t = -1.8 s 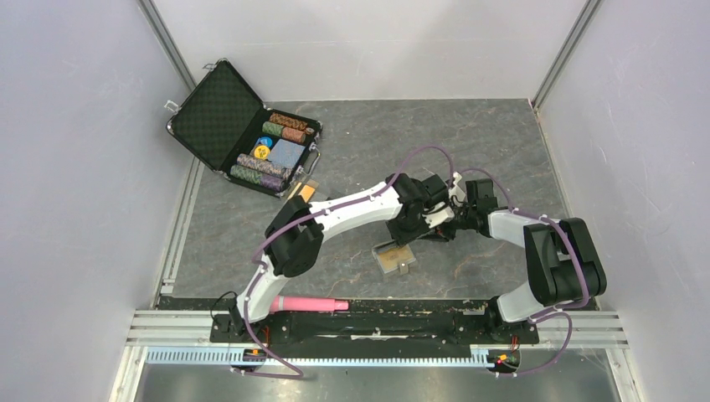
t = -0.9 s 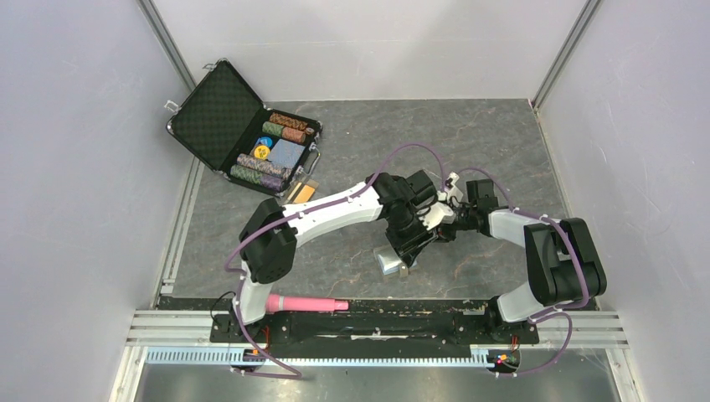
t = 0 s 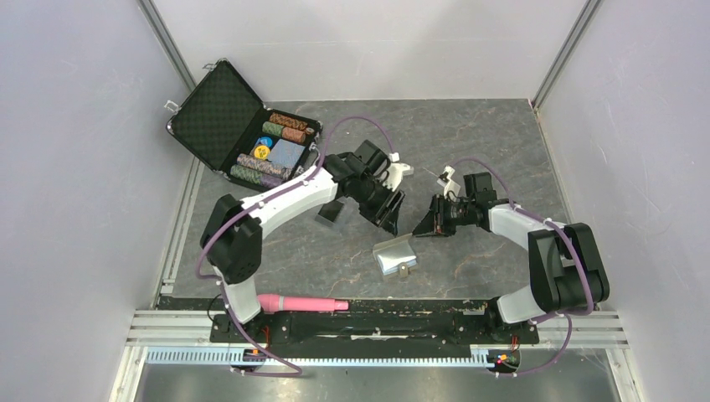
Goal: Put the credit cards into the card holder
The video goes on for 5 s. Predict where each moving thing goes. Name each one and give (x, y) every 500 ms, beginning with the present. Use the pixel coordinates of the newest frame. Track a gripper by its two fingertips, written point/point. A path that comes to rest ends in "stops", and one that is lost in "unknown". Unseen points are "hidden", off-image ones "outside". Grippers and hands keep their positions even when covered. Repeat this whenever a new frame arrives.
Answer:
taupe snap card holder: (395, 255) (394, 253) (391, 247) (380, 236) (378, 237) (376, 237) stops
robot's left gripper: (387, 227)/(396, 234) (389, 246)/(390, 246) (376, 230)/(376, 230) (369, 226)/(370, 226) (378, 245)/(385, 249) (374, 239)/(384, 242) (370, 230)/(375, 231) (369, 235)/(371, 235) stops
robot's right gripper: (413, 233)/(415, 234) (413, 229)/(416, 230) (411, 227)/(413, 228) (400, 232)/(403, 233) (393, 225)/(400, 227) (390, 226)/(395, 228) (386, 238)/(391, 240) (382, 244)/(386, 245) (379, 241)/(382, 242) (384, 245)/(389, 246) (385, 240)/(391, 241)

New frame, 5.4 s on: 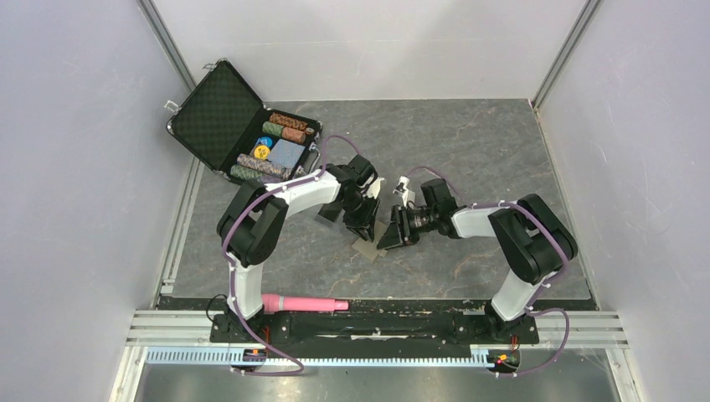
robot's left gripper: (368, 239)/(372, 240) (368, 240)/(373, 241) (369, 242)/(372, 243) (372, 247)/(379, 249) (383, 251)/(387, 253) (383, 250)/(383, 250) (377, 245)/(377, 245) (376, 245)/(376, 245) (374, 247)/(374, 247) (375, 248)/(375, 248) (377, 242)/(377, 242)

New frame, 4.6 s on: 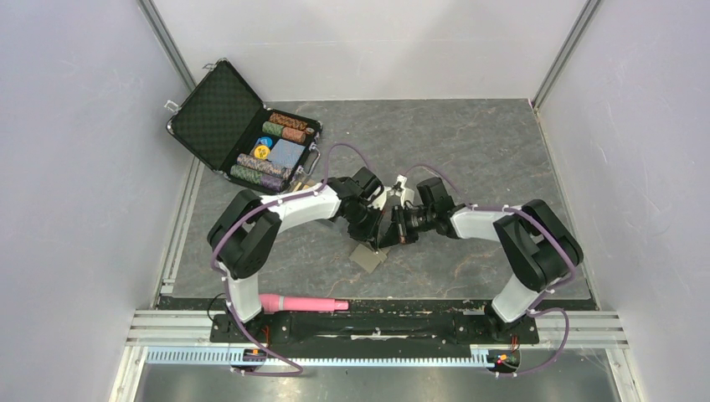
taupe snap card holder: (369, 254) (368, 251) (365, 250) (360, 250) (359, 250) stops
robot's left gripper: (375, 248)/(375, 248) (376, 242)/(376, 242) (370, 242)/(370, 242) (366, 243)/(366, 243) (364, 242)/(364, 242) (360, 243)/(360, 243) stops
robot's right gripper: (379, 247)/(379, 247) (380, 245)/(380, 245) (378, 244)/(378, 244) (374, 245)/(374, 245) (370, 246)/(370, 246) (368, 246)/(368, 246) (365, 240)/(365, 240) (365, 241)/(365, 241) (363, 239)/(363, 239) stops

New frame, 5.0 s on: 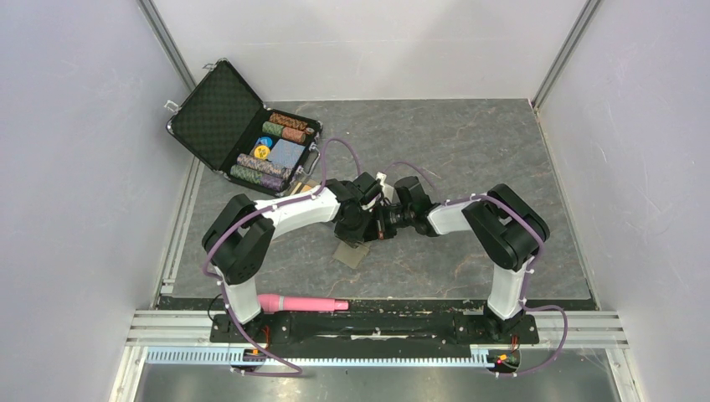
robot's right gripper: (359, 242)/(359, 242) (361, 243)/(361, 243) (363, 245)/(363, 245) (365, 246)/(365, 246) (372, 235)/(372, 235) (369, 252)/(369, 252) stops

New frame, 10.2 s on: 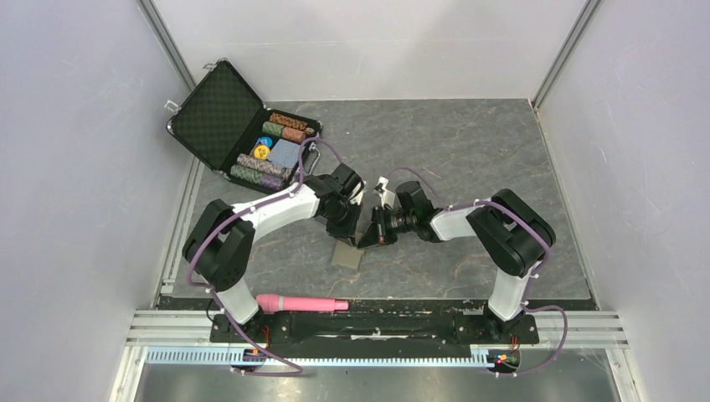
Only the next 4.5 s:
robot's left gripper: (354, 244)/(354, 244) (351, 247)/(351, 247) (350, 249)/(350, 249) (349, 250)/(349, 250) (348, 244)/(366, 247) (360, 182)/(378, 178) (283, 173)/(308, 166) (267, 203)/(295, 204) (258, 196)/(286, 198) (255, 192)/(282, 192)
robot's right gripper: (358, 247)/(358, 247) (355, 246)/(355, 246) (354, 248)/(354, 248) (354, 248)/(354, 248) (361, 239)/(364, 239) (405, 189)/(428, 190) (453, 205)/(483, 207) (467, 216)/(499, 216) (477, 198)/(510, 200) (474, 196)/(507, 196)

